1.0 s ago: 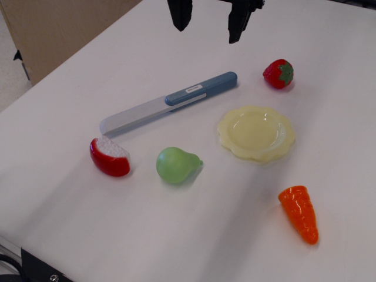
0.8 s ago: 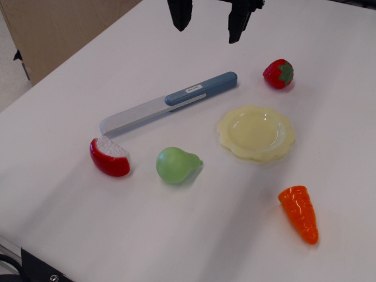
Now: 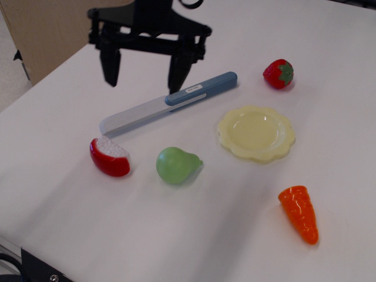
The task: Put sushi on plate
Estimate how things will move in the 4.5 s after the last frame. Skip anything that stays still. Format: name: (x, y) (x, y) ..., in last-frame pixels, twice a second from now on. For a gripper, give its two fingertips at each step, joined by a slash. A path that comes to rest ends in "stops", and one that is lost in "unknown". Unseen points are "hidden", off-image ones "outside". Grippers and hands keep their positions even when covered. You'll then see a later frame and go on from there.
red and white toy sushi: (110, 156) (110, 156) (110, 156) (109, 157) (113, 157) (132, 131) (183, 97) (239, 106) (239, 108) (244, 113)
black robot gripper: (113, 86)/(173, 93) (83, 126)/(137, 122) (89, 159)/(139, 147) (85, 170)/(130, 156) (96, 170)/(130, 159) (113, 141)/(149, 135) (164, 105)/(199, 103) (221, 111)/(254, 117) (219, 101)/(257, 108) (224, 104)/(263, 113)

